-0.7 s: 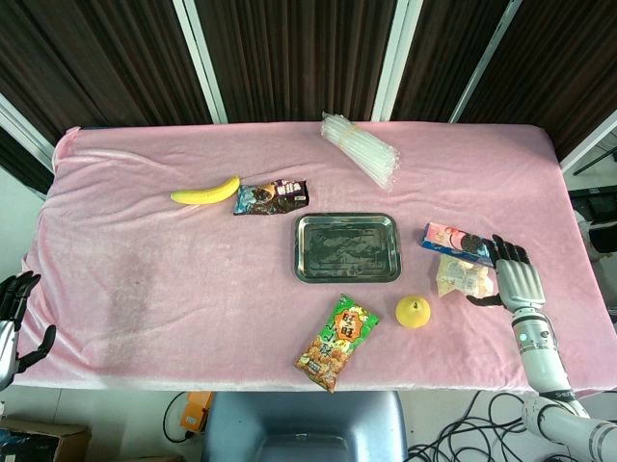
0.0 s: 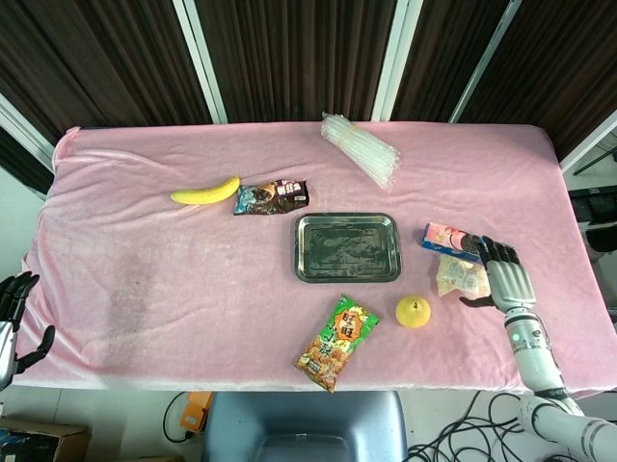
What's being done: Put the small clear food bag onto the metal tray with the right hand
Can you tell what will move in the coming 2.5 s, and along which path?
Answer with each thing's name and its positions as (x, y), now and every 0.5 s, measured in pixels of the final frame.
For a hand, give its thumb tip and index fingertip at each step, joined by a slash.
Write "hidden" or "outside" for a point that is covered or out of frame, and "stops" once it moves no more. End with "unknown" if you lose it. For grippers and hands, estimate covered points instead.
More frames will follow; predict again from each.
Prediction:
small clear food bag: (464, 276) (461, 277) (469, 288) (457, 262) (392, 234) (362, 228)
right robot hand: (460, 298)/(476, 242) (444, 297)/(451, 250) (449, 282)/(459, 262) (441, 252)/(451, 234) (403, 237)/(417, 194) (434, 261)/(457, 196)

